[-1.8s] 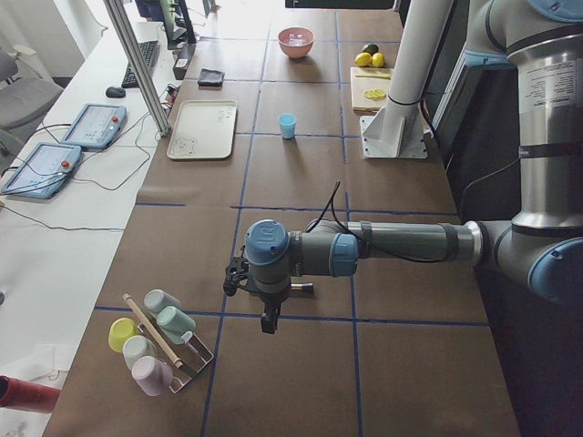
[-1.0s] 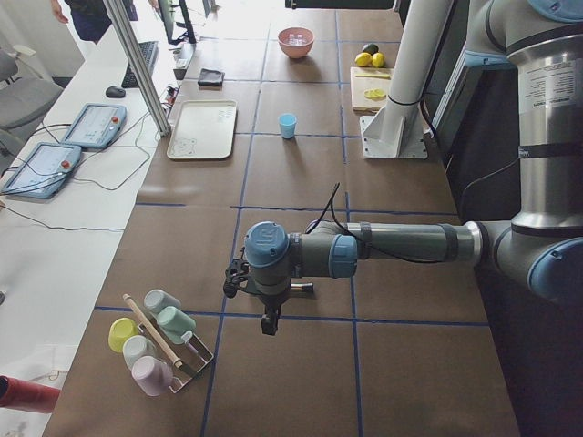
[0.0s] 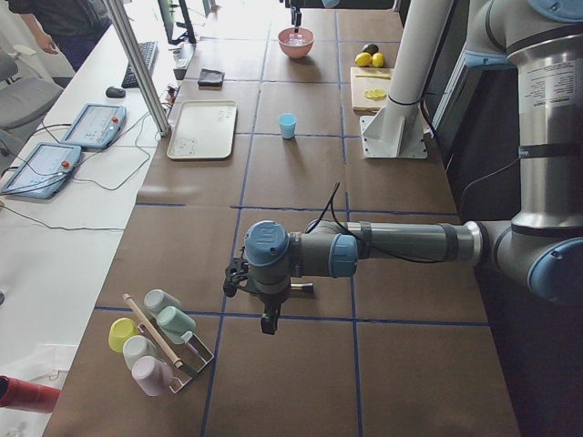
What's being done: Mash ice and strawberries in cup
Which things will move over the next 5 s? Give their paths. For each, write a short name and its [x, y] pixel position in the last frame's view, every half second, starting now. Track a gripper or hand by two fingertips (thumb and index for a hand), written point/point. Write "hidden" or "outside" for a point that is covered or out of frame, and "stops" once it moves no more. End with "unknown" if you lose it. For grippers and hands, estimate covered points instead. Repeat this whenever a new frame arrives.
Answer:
hand on the left: [56, 47]/[55, 54] [59, 54]/[57, 60] [63, 61]/[60, 66] [66, 65]/[62, 70] stops
robot's right gripper: [297, 34]/[294, 26] [304, 39]/[302, 31] [304, 42]/[302, 34] [304, 43]/[301, 36] [303, 43]/[301, 38] [302, 41]/[301, 39] [298, 34]/[297, 32] [284, 38]/[283, 35] [280, 76]/[280, 73] [286, 110]/[287, 107] [291, 121]/[291, 118]

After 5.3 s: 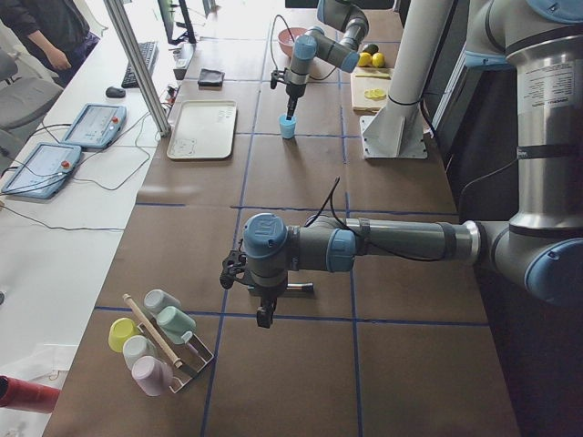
robot's right gripper: [290, 121]/[290, 118] [288, 124]/[290, 115] [281, 115]/[283, 102] [276, 79]/[275, 67] [282, 46]/[279, 37] [293, 39]/[289, 31] [296, 40]/[293, 33] [296, 42]/[294, 37] [298, 45]/[296, 40] stops

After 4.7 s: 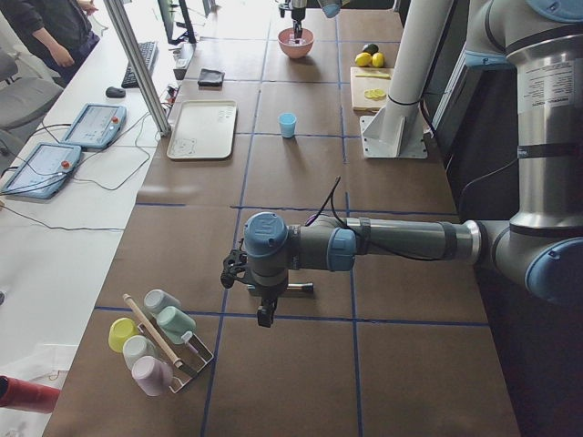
robot's right gripper: [298, 46]/[297, 42] [297, 45]/[296, 43] [286, 43]/[285, 41] [281, 73]/[281, 71] [284, 104]/[285, 101] [289, 117]/[290, 114] [288, 119]/[289, 113] [287, 120]/[289, 107] [279, 97]/[280, 86] [276, 53]/[273, 43] [284, 35]/[279, 25]

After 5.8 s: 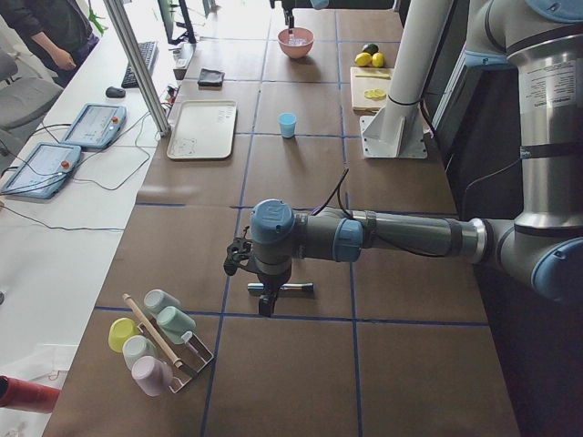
hand on the left: [75, 64]/[71, 69] [74, 64]/[71, 70] [75, 64]/[71, 70] [73, 62]/[69, 68] [56, 57]/[53, 63] [40, 51]/[38, 58] [41, 49]/[40, 56] [61, 51]/[64, 57] [81, 53]/[88, 59] [89, 58]/[97, 60] [91, 64]/[100, 62]
hand on the right: outside outside outside outside outside outside [86, 13]/[90, 19] [77, 32]/[81, 39] [67, 51]/[72, 60] [67, 62]/[72, 68] [71, 69]/[77, 72]
robot's right gripper: [292, 36]/[289, 28] [293, 39]/[291, 32] [295, 42]/[293, 35] [295, 42]/[293, 36] [292, 40]/[291, 37] [281, 44]/[280, 41] [280, 80]/[280, 77] [286, 110]/[287, 107] [291, 119]/[292, 115] [288, 119]/[291, 110] [270, 90]/[272, 79]

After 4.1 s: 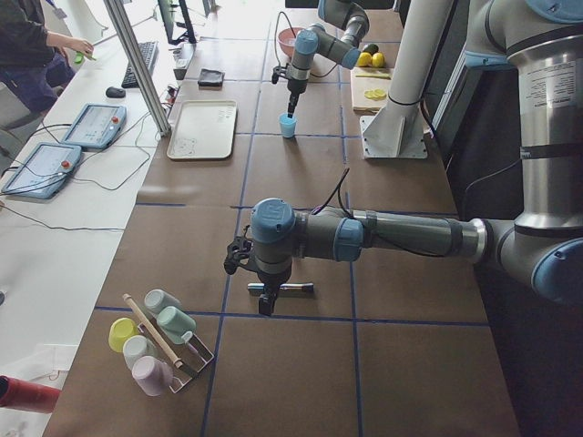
hand on the left: [87, 54]/[95, 59] [90, 60]/[98, 61] [91, 63]/[100, 61] [90, 62]/[100, 60] [93, 63]/[103, 63] [85, 59]/[92, 60] [75, 54]/[80, 55] outside outside outside outside
hand on the right: [65, 56]/[69, 66] [69, 64]/[74, 69] [72, 69]/[77, 71] [73, 67]/[80, 68] [72, 62]/[79, 64] [77, 58]/[83, 60] [82, 54]/[89, 55] [81, 58]/[88, 58] [80, 61]/[86, 60] stops
robot's left gripper: [270, 311]/[280, 279] [270, 311]/[280, 279] [267, 310]/[277, 278] [254, 301]/[266, 271] [245, 285]/[257, 256] [256, 251]/[263, 224] [274, 247]/[278, 223] [280, 248]/[283, 226] [285, 251]/[289, 230] stops
robot's right gripper: [291, 119]/[292, 114] [284, 116]/[287, 104] [266, 76]/[267, 65] [273, 35]/[269, 26] [296, 9]/[290, 2] [304, 6]/outside stops

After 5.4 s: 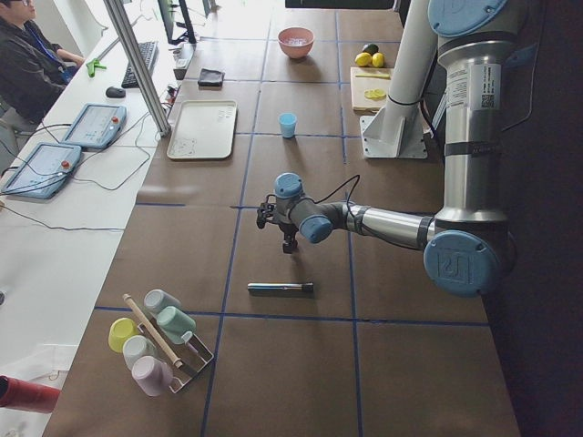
robot's left gripper: [290, 253]/[294, 234] [292, 248]/[293, 240] [291, 233]/[292, 226] [274, 187]/[274, 180] [271, 137]/[271, 131] [283, 116]/[282, 111] [286, 114]/[285, 109] [287, 119]/[283, 105] [274, 151]/[275, 134] [250, 215]/[258, 195] [239, 285]/[252, 258]

